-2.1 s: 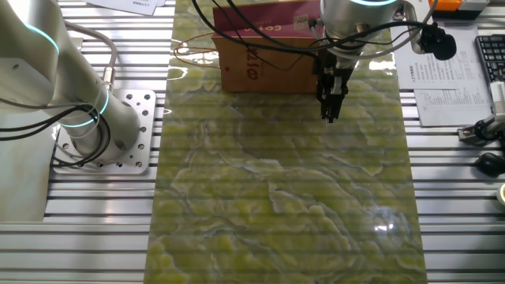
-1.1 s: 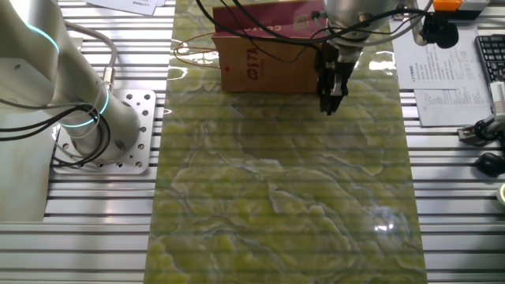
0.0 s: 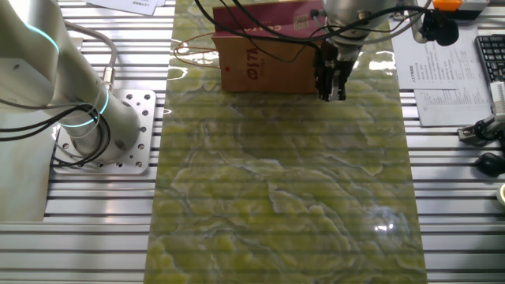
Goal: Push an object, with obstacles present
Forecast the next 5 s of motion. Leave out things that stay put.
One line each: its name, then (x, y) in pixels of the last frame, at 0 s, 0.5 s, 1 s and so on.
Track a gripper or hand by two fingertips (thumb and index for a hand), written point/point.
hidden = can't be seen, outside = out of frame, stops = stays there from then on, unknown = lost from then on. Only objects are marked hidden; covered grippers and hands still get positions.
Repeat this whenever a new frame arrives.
gripper: (322, 98)/(322, 98) (322, 97)/(322, 97) (323, 94)/(323, 94) (327, 82)/(327, 82) (335, 60)/(335, 60) (337, 43)/(337, 43) (342, 36)/(342, 36) (341, 36)/(341, 36) (341, 36)/(341, 36) (341, 36)/(341, 36) (337, 24)/(337, 24)

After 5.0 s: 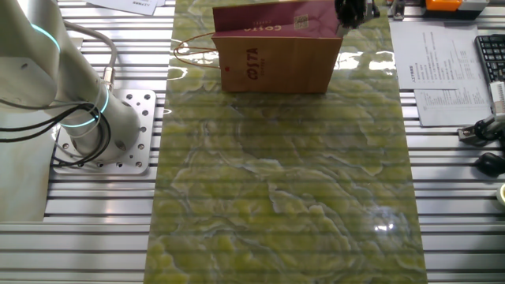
gripper: (339, 30)/(339, 30) (326, 1)/(326, 1) outside outside outside outside outside outside outside outside outside

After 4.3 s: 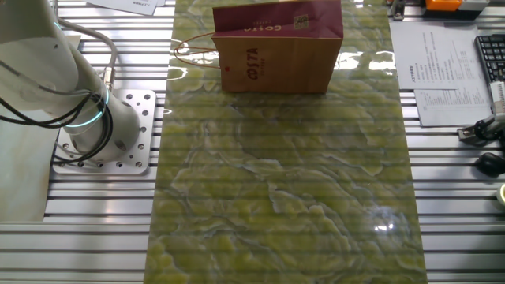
gripper: outside outside outside outside outside (268, 1)/(268, 1) (269, 0)/(269, 0) (265, 4)/(265, 4) (266, 8)/(266, 8) (269, 9)/(269, 9) (273, 10)/(273, 10)

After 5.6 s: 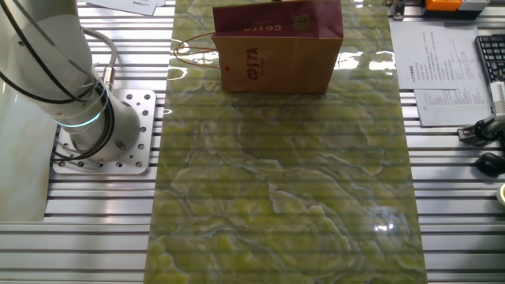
gripper: (275, 9)/(275, 9) (275, 9)/(275, 9) (272, 13)/(272, 13) (274, 12)/(274, 12) (278, 12)/(278, 12) (280, 11)/(280, 11) (282, 10)/(282, 10) (285, 11)/(285, 11) (292, 14)/(292, 14) (307, 23)/(307, 23) (329, 39)/(329, 39)

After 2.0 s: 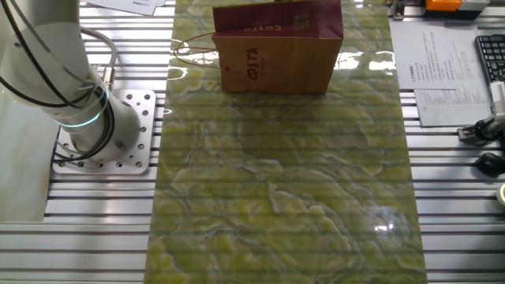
gripper: (278, 11)/(278, 11) (280, 11)/(280, 11) (282, 10)/(282, 10) (285, 11)/(285, 11) (290, 13)/(290, 13) (303, 21)/(303, 21) (324, 35)/(324, 35) (351, 61)/(351, 61) (376, 95)/(376, 95) (392, 128)/(392, 128) (401, 152)/(401, 152)

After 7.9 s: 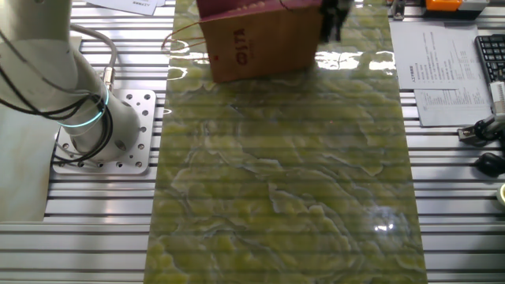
brown and maroon Costa paper bag: (261, 35) (230, 27) (176, 10) (166, 3) (221, 39) (263, 54) (273, 53) (284, 58) stops
human hand: outside outside outside outside outside (243, 15)/(234, 21) (219, 6)/(207, 28) (231, 11)/(215, 38) outside outside outside
gripper: (318, 43)/(318, 43) (300, 16)/(300, 16) (293, 6)/(293, 6) stops

